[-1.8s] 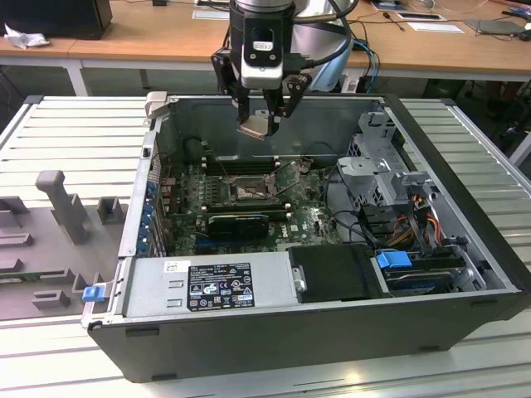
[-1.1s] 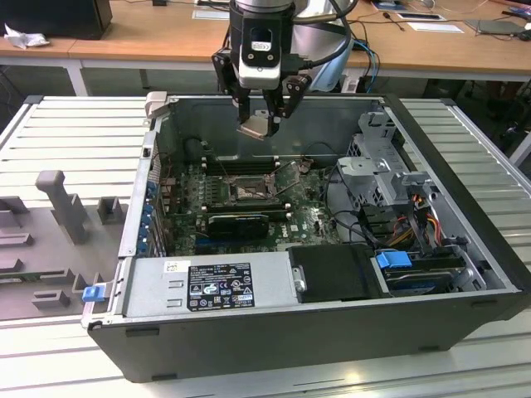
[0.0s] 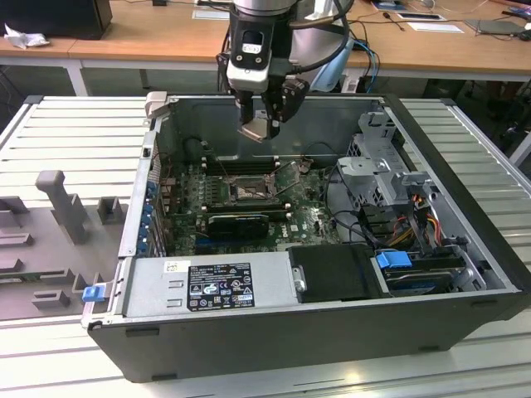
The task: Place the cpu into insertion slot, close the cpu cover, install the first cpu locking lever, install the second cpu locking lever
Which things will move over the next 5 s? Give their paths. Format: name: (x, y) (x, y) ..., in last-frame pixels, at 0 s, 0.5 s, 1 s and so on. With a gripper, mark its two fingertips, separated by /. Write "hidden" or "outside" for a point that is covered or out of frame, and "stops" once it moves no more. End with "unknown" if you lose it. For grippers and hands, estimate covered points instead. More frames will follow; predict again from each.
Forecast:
silver square CPU: (256, 129) (257, 132) (257, 137) (256, 143) (256, 148) (255, 152) (255, 156) (255, 160) (254, 166) (254, 170) (254, 173)
gripper: (271, 138)/(249, 126) (271, 141)/(251, 127) (270, 147)/(253, 132) (267, 155)/(254, 139) (265, 160)/(255, 143) (263, 164)/(254, 147) (261, 168)/(253, 151) (260, 172)/(255, 154) (259, 179)/(255, 161) (258, 184)/(255, 166) (257, 186)/(255, 169)

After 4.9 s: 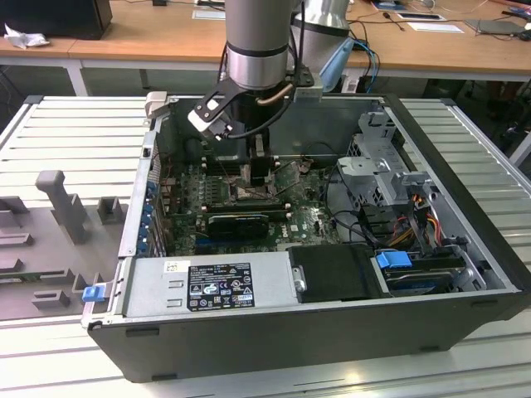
silver square CPU: (254, 172) (253, 175) (252, 179) (251, 183) stops
gripper: (257, 186)/(255, 169) (256, 187)/(254, 170) (254, 190)/(252, 173) (252, 194)/(250, 177) (251, 196)/(250, 179) (251, 197)/(250, 180) (251, 198)/(250, 182) (251, 198)/(250, 181) (251, 199)/(250, 179) (251, 194)/(250, 182) (251, 187)/(251, 187)

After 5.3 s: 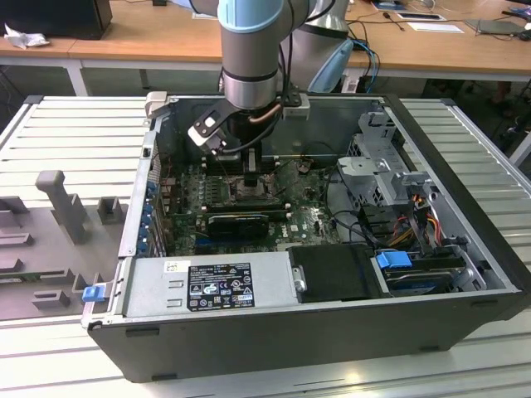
gripper: (251, 187)/(251, 186) (251, 185)/(251, 184) (252, 184)/(252, 183) (256, 184)/(256, 184) (257, 182)/(257, 182) (259, 180)/(259, 180) (259, 179)/(259, 178) (261, 177)/(261, 177) (263, 174)/(263, 174) (268, 173)/(268, 173) (268, 169)/(268, 169)

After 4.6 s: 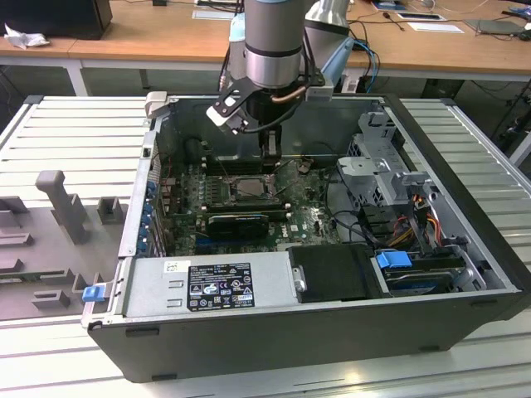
gripper: (268, 173)/(268, 172) (269, 169)/(269, 169) (276, 168)/(276, 168) (287, 168)/(287, 168) (293, 168)/(293, 167) (297, 168)/(296, 167) (298, 168)/(298, 167) (301, 167)/(301, 167) (306, 168)/(306, 168) (305, 172)/(305, 172) (302, 172)/(301, 172)

